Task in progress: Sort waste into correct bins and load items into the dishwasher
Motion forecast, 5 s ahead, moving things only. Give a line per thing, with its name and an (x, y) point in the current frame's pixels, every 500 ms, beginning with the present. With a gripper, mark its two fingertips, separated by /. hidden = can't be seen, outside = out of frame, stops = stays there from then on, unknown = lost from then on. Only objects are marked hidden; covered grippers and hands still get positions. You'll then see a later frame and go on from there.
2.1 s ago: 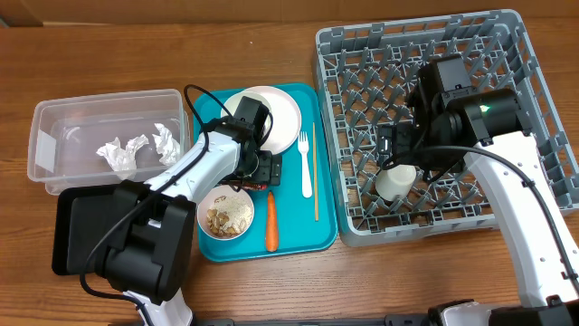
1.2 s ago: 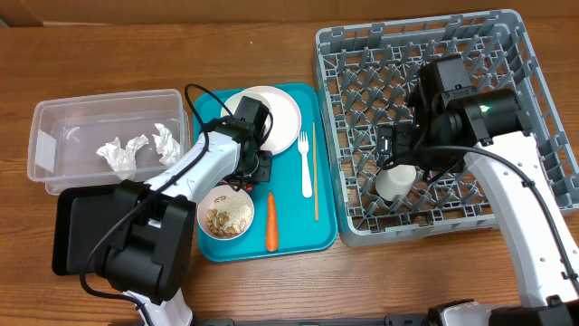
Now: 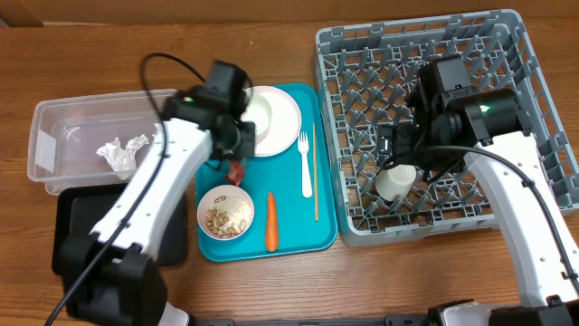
red snack wrapper: (235, 170) (168, 128) (160, 132) (151, 136) (143, 136) (138, 120) (137, 120) (138, 121) (141, 127) (139, 137) (134, 138)
robot's left gripper: (236, 147)/(236, 147) (145, 103)/(145, 103) (91, 116)/(91, 116) (94, 134)/(95, 134) (74, 153)/(117, 130) (56, 143)/(99, 113) (102, 117)/(102, 117) (119, 115)/(119, 115) (137, 128)/(137, 128) (133, 142)/(133, 142) (102, 124)/(102, 123)

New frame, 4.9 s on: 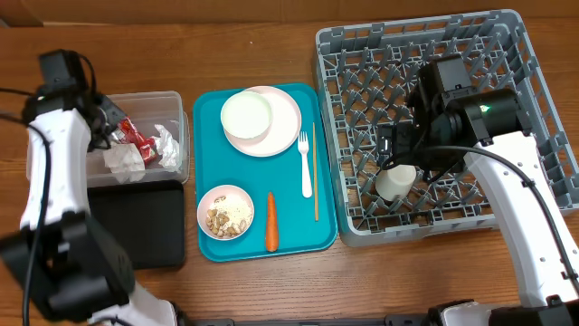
robot's left gripper: (103, 127)/(104, 127) (158, 155)/(158, 155) (220, 178)/(220, 178) (273, 190)/(273, 189) (291, 207)/(291, 207) (276, 226)/(288, 223) (268, 221)/(288, 219) (265, 223)/(292, 221) (264, 225)/(289, 224) (264, 225)/(293, 224) (265, 223)/(296, 223)

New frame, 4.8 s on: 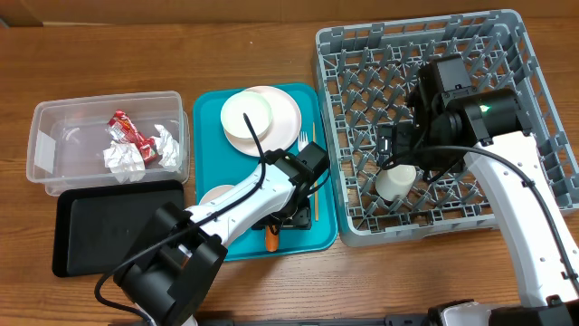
orange carrot: (271, 224) (273, 224) (274, 224) (276, 224) (279, 224) (280, 224) (280, 224) (279, 224) (279, 224) (279, 224) (266, 174)
robot's left gripper: (263, 225)/(294, 224) (266, 224)/(297, 224) (266, 225)/(295, 225) (272, 225)/(291, 225) (273, 226)/(288, 227) (271, 231)/(290, 231) (273, 230)/(290, 230) (268, 233)/(289, 233) (266, 233)/(292, 233) (275, 233)/(283, 233) (277, 188)/(285, 188)

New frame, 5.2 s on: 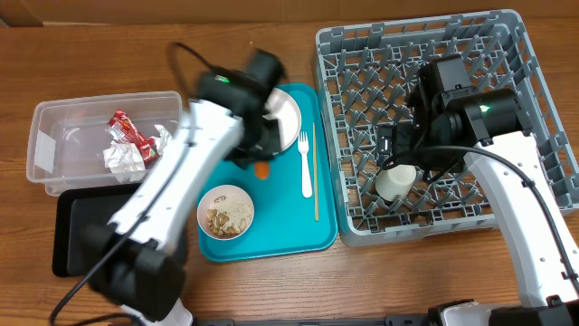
orange carrot: (261, 153) (143, 159) (107, 210) (108, 226) (117, 231) (118, 231) (119, 230) (119, 229) (120, 206) (120, 199) hidden
robot's left gripper: (259, 161)/(267, 160) (135, 163)/(141, 156) (119, 221)/(121, 213) (119, 233)/(120, 225) (125, 239)/(129, 207) (124, 247)/(133, 213) (127, 239)/(127, 239) (123, 253)/(123, 252) (129, 215)/(129, 215) (131, 202)/(131, 202) (136, 193)/(136, 193)

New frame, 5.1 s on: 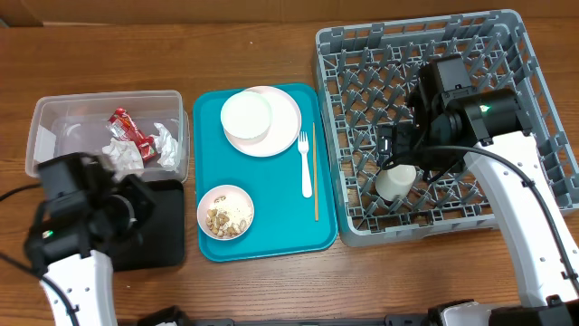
robot's left gripper: (154, 196)/(155, 195) (208, 196)/(208, 196) (243, 199)/(243, 199) (245, 198)/(247, 197) (245, 197)/(253, 196) (247, 197)/(254, 196) (248, 199)/(256, 198) (253, 206)/(260, 205) (252, 207)/(261, 205) (254, 208)/(260, 207) (256, 208)/(256, 208)

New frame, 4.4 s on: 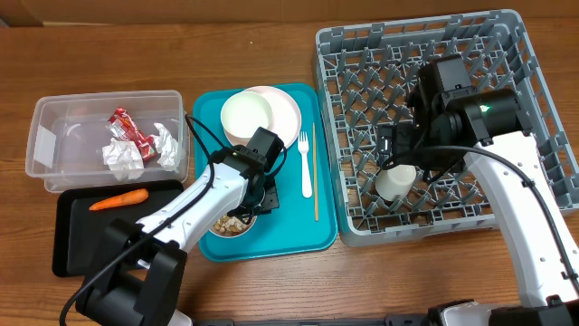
pink bowl: (230, 209) (227, 208) (224, 207) (214, 197) (177, 191) (146, 189) (137, 185) (138, 202) (130, 204) (135, 202) (134, 198)
rice and peanut scraps: (231, 216) (228, 214) (226, 213) (216, 203) (179, 197) (147, 195) (135, 193) (133, 217) (130, 244) (136, 245) (139, 244)
robot's left gripper: (253, 208)/(261, 207) (256, 208)/(256, 208) (251, 205)/(251, 205) (240, 196)/(240, 196) (205, 186)/(205, 186) (170, 179)/(170, 179) (156, 175)/(157, 175) (145, 193)/(145, 193) (132, 198)/(132, 198) (135, 196)/(135, 196) (135, 195)/(135, 195)

